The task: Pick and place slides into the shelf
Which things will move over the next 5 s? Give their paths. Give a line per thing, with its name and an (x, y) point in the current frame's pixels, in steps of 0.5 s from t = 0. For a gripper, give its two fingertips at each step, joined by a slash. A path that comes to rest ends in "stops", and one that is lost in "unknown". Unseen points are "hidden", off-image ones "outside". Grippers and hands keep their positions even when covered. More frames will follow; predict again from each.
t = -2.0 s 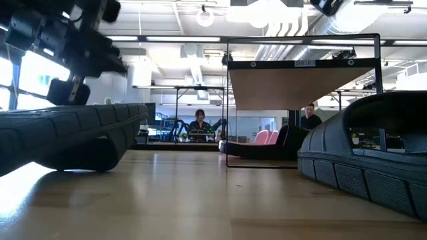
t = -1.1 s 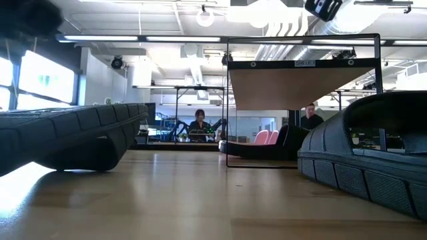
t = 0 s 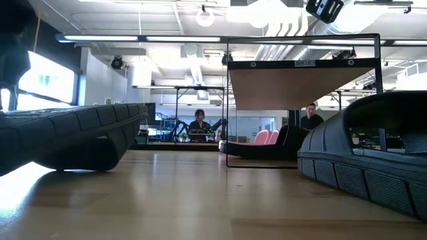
black slide sandal: (61, 135) (60, 137) (59, 139) (61, 137) (71, 120) (105, 67) (105, 13) (121, 28) (116, 74) (103, 125) (92, 132)
robot's left gripper: outside/(3, 134) (12, 156)/(37, 120) outside/(20, 117) (26, 187)/(54, 142) (57, 163)/(70, 139) (124, 76)/(126, 63) outside (102, 30)/(102, 30) (89, 89)/(88, 93) (96, 118)/(91, 129) (85, 141)/(73, 152)

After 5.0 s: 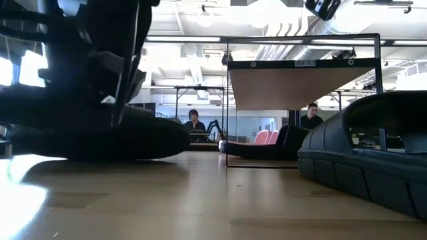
black slide sandal: (92, 132) (80, 145) (80, 145) (80, 145) (80, 145) (95, 145) (134, 146) (158, 146) (173, 146) (185, 147) (185, 147)
robot's left gripper: (85, 141)/(73, 152) (57, 149)/(29, 161) (40, 79)/(31, 76) (13, 45)/(23, 44) (53, 137)/(53, 136) (108, 148)/(108, 147) (152, 132)/(152, 132) (166, 139)/(166, 139) (188, 128)/(188, 128) (182, 135)/(182, 135) (167, 137)/(167, 137)
robot's right gripper: outside outside outside outside outside outside outside outside outside (335, 29)/(332, 36) (376, 75)/(376, 75)

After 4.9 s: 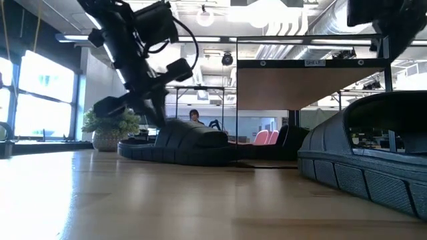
black slide sandal: (185, 147) (187, 147) (204, 147) (220, 147) (228, 147) (228, 147) (228, 147) (228, 147) (231, 147) (237, 147) (246, 147)
robot's left gripper: (168, 132)/(168, 132) (179, 147)/(180, 147) (191, 146)/(191, 146) (225, 141)/(225, 141) (219, 137)/(219, 137) (164, 111)/(164, 111) (130, 126)/(130, 126) (143, 145)/(143, 145) (152, 149)/(152, 149) (166, 144)/(166, 144) (181, 139)/(181, 139)
robot's right gripper: (378, 70)/(378, 71) (372, 84)/(372, 84) stops

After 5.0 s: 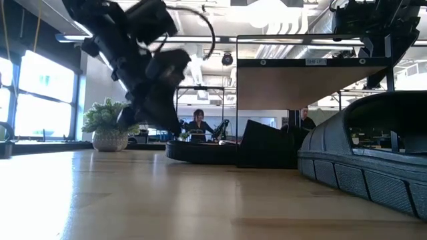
black slide sandal: (246, 147) (248, 147) (255, 147) (277, 147) (291, 147) stops
robot's left gripper: (181, 139)/(181, 139) (149, 153)/(149, 153) (167, 159)/(167, 159) (202, 151)/(202, 151) (214, 159)/(214, 159) (175, 148)/(175, 148) (170, 73)/(170, 73) (190, 20)/(190, 20) (193, 26)/(193, 26) (148, 47)/(148, 47) (142, 61)/(142, 61)
robot's right gripper: (370, 87)/(370, 87) (369, 86)/(369, 86) (369, 86)/(369, 86) (369, 86)/(369, 86) (369, 86)/(369, 86) (370, 86)/(370, 86) (411, 54)/(411, 54) outside outside outside outside

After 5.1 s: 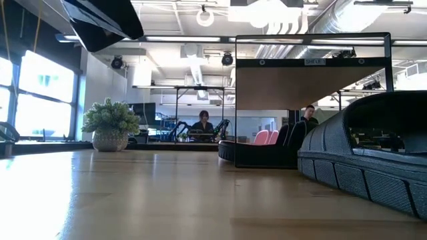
black slide sandal: hidden hidden hidden hidden hidden hidden (248, 0) (248, 2) (247, 4) (246, 7) (245, 9)
robot's left gripper: (143, 60)/(143, 60) (146, 60)/(146, 60) (151, 60)/(151, 60) (172, 35)/(172, 35) outside outside outside outside outside outside outside
robot's right gripper: outside outside outside outside outside outside outside outside outside (259, 4)/(259, 4) (258, 6)/(258, 6)

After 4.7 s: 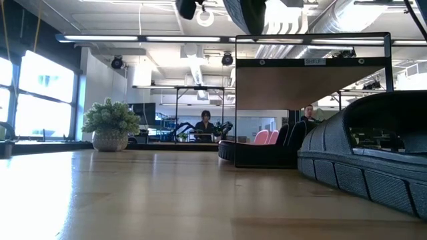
black slide sandal: (246, 8) (245, 9) (244, 11) (241, 14) (243, 23) (250, 36) (257, 49) (268, 57) (274, 64) (273, 70) (272, 72)
robot's left gripper: outside outside (224, 5)/outside (221, 9)/(225, 4) (219, 13)/(223, 8) (236, 31)/(238, 26) (219, 48)/(221, 43) (228, 53)/(229, 48) (235, 68)/(236, 63) (228, 86)/(231, 78) (224, 94)/(232, 77)
robot's right gripper: (259, 5)/(259, 5) (258, 5)/(258, 5) (257, 5)/(257, 5) (256, 8)/(258, 7) outside outside outside outside outside stops

